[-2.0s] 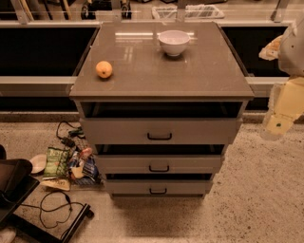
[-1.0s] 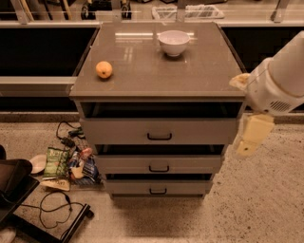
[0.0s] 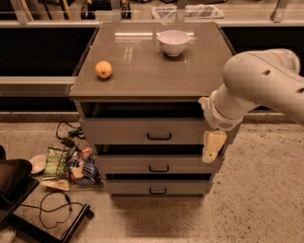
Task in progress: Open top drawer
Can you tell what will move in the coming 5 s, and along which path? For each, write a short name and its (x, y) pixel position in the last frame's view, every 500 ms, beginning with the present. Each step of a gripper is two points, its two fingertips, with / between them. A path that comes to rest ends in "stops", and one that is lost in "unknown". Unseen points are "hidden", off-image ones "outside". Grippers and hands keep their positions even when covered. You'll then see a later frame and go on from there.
robot gripper: (207, 161)/(200, 101) (209, 165)/(201, 107) (210, 170)/(202, 112) (211, 171)/(203, 116) (211, 165)/(201, 114) (210, 160)/(205, 118) (209, 150)/(208, 134) (209, 145)/(208, 135) (209, 140)/(209, 135) stops

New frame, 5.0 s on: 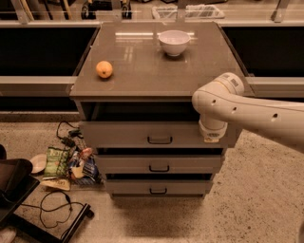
grey top drawer: (161, 123) (161, 123) (161, 123) (161, 123) (161, 124) (161, 126) (161, 126) (161, 130) stops
robot gripper: (209, 140)/(209, 135) (210, 154)/(207, 128) (211, 168)/(206, 116) (210, 159)/(205, 110) (211, 157)/(208, 120) (214, 155)/(212, 133) (214, 145)/(213, 139) (216, 150)/(215, 141) (217, 156)/(215, 137) (217, 162)/(216, 133) (217, 171)/(215, 121)

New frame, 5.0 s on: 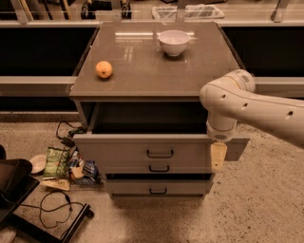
grey top drawer: (161, 132) (161, 132) (161, 132) (161, 139) (161, 148) stops
robot gripper: (217, 171)/(215, 121) (218, 172)/(216, 120) (222, 176)/(221, 126) (227, 174)/(227, 149) (230, 178)/(230, 168) (230, 178)/(230, 169) (230, 178)/(229, 169) (229, 183)/(229, 161) (229, 194)/(228, 140) (231, 197)/(229, 140) (232, 195)/(231, 151)

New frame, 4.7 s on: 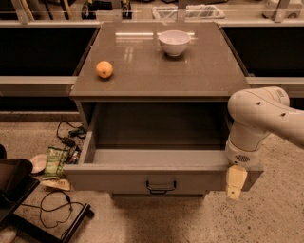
grey top drawer: (162, 149) (162, 149) (162, 149) (162, 149) (162, 149) (162, 150) (162, 150) (162, 150) (162, 150) (162, 150) (162, 157)
robot gripper: (232, 199)/(230, 142) (231, 193)/(231, 156) (231, 188)/(231, 163) (232, 184)/(231, 168) (232, 181)/(232, 172) (233, 185)/(232, 166) (233, 194)/(232, 151) (230, 201)/(228, 143) (219, 207)/(218, 147) (220, 210)/(219, 150) (219, 213)/(220, 169)

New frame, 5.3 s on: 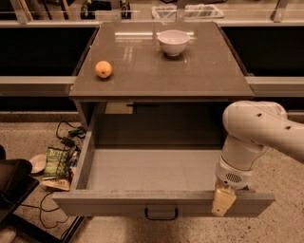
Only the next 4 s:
grey top drawer: (162, 164) (162, 171) (162, 174) (162, 175) (162, 176) (162, 179) stops
robot gripper: (218, 215)/(220, 186) (220, 221)/(222, 204) (222, 224)/(222, 211) (222, 225)/(223, 214) (222, 227)/(223, 215) (220, 239)/(222, 191) (219, 241)/(222, 180) (235, 233)/(231, 159) (260, 204)/(247, 122)

